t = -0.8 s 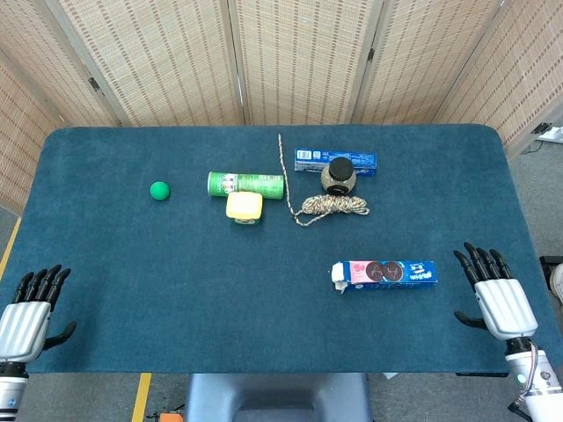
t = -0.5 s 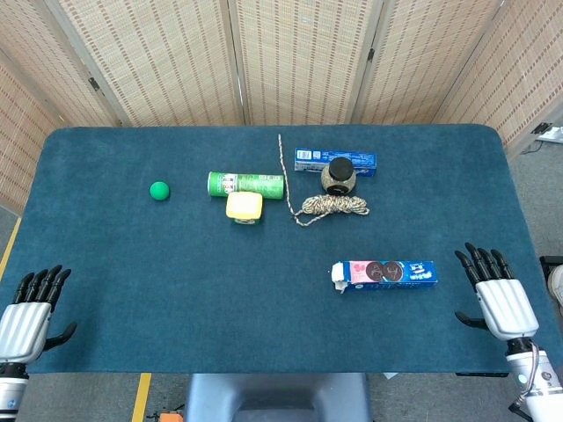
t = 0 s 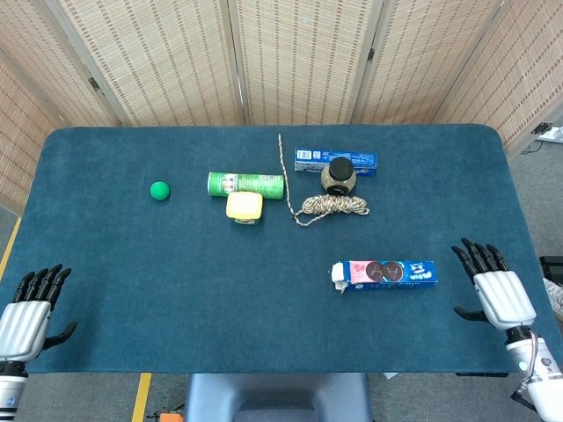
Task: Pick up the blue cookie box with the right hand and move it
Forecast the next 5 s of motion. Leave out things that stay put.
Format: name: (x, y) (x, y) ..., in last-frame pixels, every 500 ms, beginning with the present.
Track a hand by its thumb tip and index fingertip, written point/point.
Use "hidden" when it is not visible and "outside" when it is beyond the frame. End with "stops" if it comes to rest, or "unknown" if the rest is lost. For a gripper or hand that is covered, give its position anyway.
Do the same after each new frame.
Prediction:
blue and pink cookie box: (385, 274) (385, 274) (385, 274) (385, 274) (386, 273) (389, 262) (385, 237) (387, 200) (391, 188) (376, 207) (351, 241)
small blue cookie packet: hidden hidden hidden hidden hidden hidden hidden hidden (368, 199) (382, 208) (382, 206)
left robot hand: (76, 323)/(70, 269) (77, 323)/(73, 270) (74, 318)/(73, 269) (69, 313)/(72, 268) (63, 309)/(70, 269) (61, 306)/(72, 270) (61, 305)/(70, 268) (60, 304)/(67, 266) (65, 305)/(72, 268) (69, 307)/(76, 270) (70, 309)/(79, 272)
right robot hand: (455, 309)/(452, 247) (450, 303)/(439, 257) (442, 296)/(432, 257) (435, 289)/(426, 257) (431, 286)/(423, 257) (435, 269)/(425, 243) (431, 237)/(414, 211) (422, 209)/(403, 182) (435, 200)/(417, 170) (429, 220)/(416, 184) (398, 256)/(396, 228)

